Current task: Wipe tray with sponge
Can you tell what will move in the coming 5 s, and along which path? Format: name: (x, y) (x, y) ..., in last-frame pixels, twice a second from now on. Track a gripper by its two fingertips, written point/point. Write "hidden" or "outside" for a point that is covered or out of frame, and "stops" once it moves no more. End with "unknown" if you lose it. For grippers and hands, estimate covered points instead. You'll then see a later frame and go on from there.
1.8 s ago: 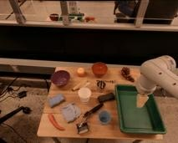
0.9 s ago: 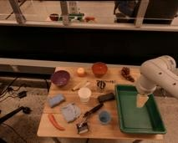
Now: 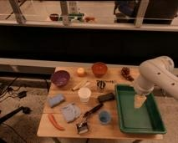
robot's right gripper: (136, 106)/(130, 85) (118, 109)/(110, 88) (106, 111)/(96, 91) (106, 111)/(96, 91) (98, 111)/(87, 92) (77, 110)/(65, 92) (75, 110)/(63, 92) (72, 110)/(60, 93) (57, 108)/(45, 93) (51, 105)/(38, 91) (51, 106)/(39, 93)

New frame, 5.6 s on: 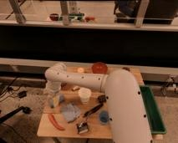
blue sponge: (56, 101) (56, 101) (56, 101) (56, 101) (57, 98) (62, 93) (73, 92) (80, 92) (85, 92) (99, 93) (113, 93)
robot's right gripper: (54, 106)/(43, 94) (55, 106)/(45, 93) (57, 105)/(47, 93) (58, 104)/(52, 96) (55, 99)/(54, 99) (59, 92)/(59, 91) (77, 90)/(77, 89) (79, 91)/(79, 90) (83, 90)/(82, 89) (101, 91)/(101, 90) (116, 92)/(116, 91)

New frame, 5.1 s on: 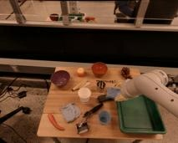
blue sponge: (115, 93) (119, 91) (122, 89) (124, 89) (124, 89) (126, 88) (127, 90) (127, 92) stops
robot's right gripper: (116, 92)/(116, 91) (116, 92)/(116, 91) (123, 87)/(123, 86) (127, 88)/(127, 87) (124, 88)/(124, 87) (127, 87)/(127, 86) (128, 90)/(128, 89) (127, 91)/(128, 90) (129, 92)/(130, 91) stops

